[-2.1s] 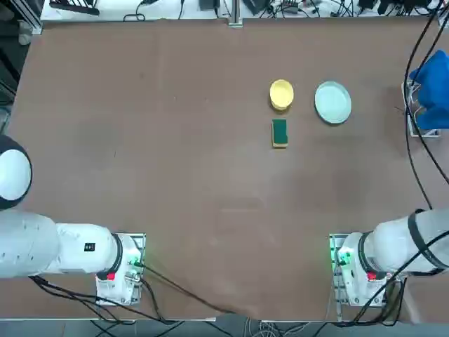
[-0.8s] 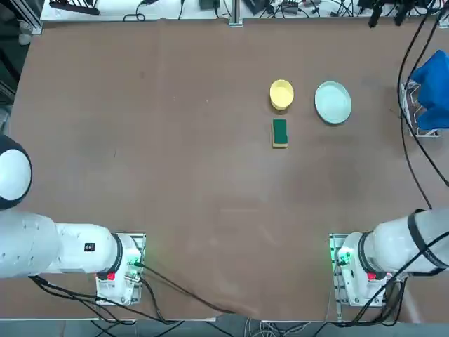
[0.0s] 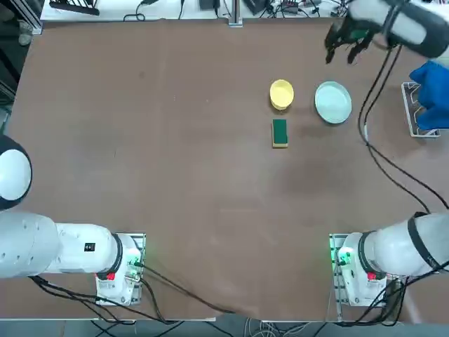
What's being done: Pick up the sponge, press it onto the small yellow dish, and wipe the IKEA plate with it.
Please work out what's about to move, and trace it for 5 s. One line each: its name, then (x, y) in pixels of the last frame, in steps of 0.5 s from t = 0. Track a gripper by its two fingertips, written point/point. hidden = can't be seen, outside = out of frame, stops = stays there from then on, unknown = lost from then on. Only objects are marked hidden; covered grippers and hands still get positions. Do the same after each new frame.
right gripper: (328, 62)/(349, 62) (303, 85)/(323, 86) (290, 95)/(309, 99) (284, 100)/(302, 105) (279, 104)/(296, 111) (269, 111)/(288, 116) (270, 115)/(288, 118) (271, 121)/(289, 124) (271, 124)/(289, 127) (271, 128)/(290, 130) (271, 131)/(290, 133)

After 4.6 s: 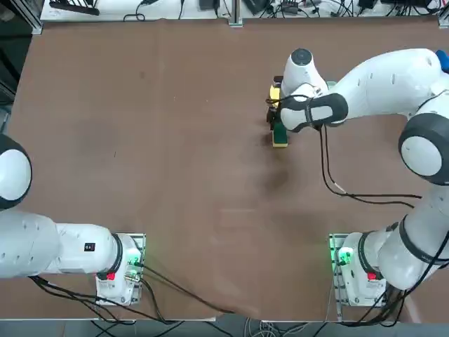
green and yellow sponge: (280, 133) (280, 133) (280, 133) (280, 134) (281, 135) (281, 135) (281, 135) (281, 134) (281, 132) (281, 128) (280, 121)
right gripper: (271, 129)/(290, 131) (270, 132)/(290, 134) (270, 135)/(290, 137) (270, 136)/(290, 138) (271, 137)/(290, 138) (271, 138)/(290, 139) (272, 138)/(289, 139) (274, 138)/(287, 138) (275, 135)/(286, 135) (275, 131)/(286, 131) (274, 124)/(286, 124)

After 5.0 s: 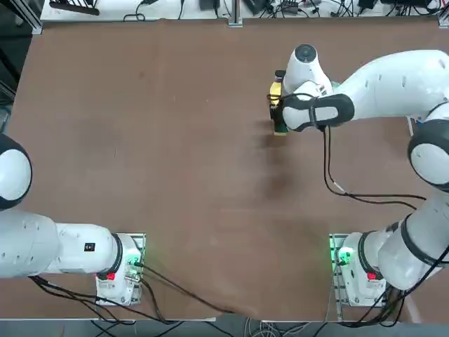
green and yellow sponge: (280, 121) (279, 112) (285, 94) (291, 89) (292, 89) (291, 94) (287, 93) (284, 96) (286, 103) (286, 103) (284, 99)
right gripper: (274, 124)/(286, 124) (274, 114)/(285, 114) (279, 95)/(290, 96) (285, 90)/(297, 91) (286, 91)/(297, 91) (285, 96)/(296, 96) (281, 94)/(293, 94) (279, 96)/(290, 96) (280, 102)/(291, 102) (281, 102)/(292, 102) (279, 98)/(290, 99)

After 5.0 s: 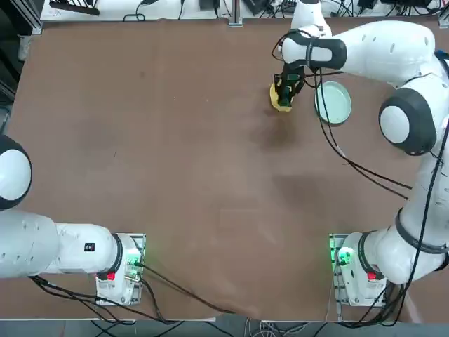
green and yellow sponge: (284, 99) (283, 100) (283, 99) (282, 98) (282, 97) (282, 97) (282, 98) (282, 96) (282, 91) (284, 86) (287, 81)
right gripper: (279, 98)/(290, 99) (277, 98)/(289, 99) (277, 97)/(288, 98) (277, 96)/(288, 97) (276, 95)/(288, 96) (276, 96)/(288, 96) (276, 96)/(288, 97) (276, 95)/(288, 95) (276, 90)/(288, 91) (279, 85)/(290, 86) (281, 80)/(292, 81)

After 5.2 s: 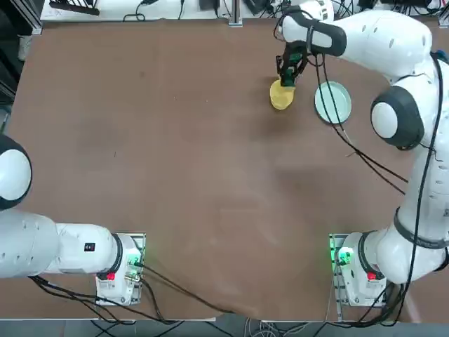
green and yellow sponge: (288, 79) (299, 71) (311, 71) (319, 77) (324, 86) (329, 94) (335, 100) (335, 103) (336, 108) (340, 108) (343, 104)
right gripper: (282, 78)/(293, 79) (294, 69)/(305, 70) (305, 70)/(317, 71) (313, 76)/(325, 76) (319, 87)/(329, 86) (324, 94)/(335, 93) (330, 101)/(340, 100) (330, 105)/(341, 103) (331, 110)/(341, 108) (335, 110)/(345, 108) (338, 105)/(349, 103)

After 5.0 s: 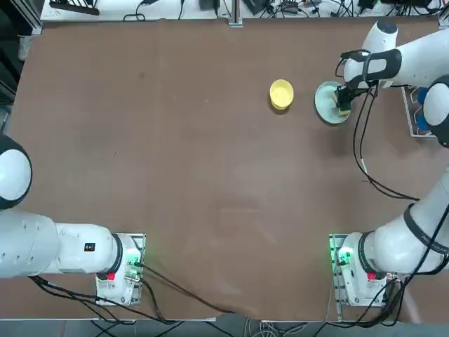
green and yellow sponge: (343, 104) (337, 99) (330, 98) (326, 99) (326, 102) (329, 105) (336, 107) (337, 104) (331, 101) (326, 100) (327, 102)
right gripper: (338, 105)/(349, 103) (333, 101)/(343, 99) (325, 100)/(335, 98) (321, 101)/(331, 99) (321, 103)/(331, 101) (324, 107)/(334, 105) (331, 109)/(341, 107) (332, 106)/(342, 104) (326, 102)/(336, 100) (321, 102)/(331, 100) (322, 103)/(332, 101)

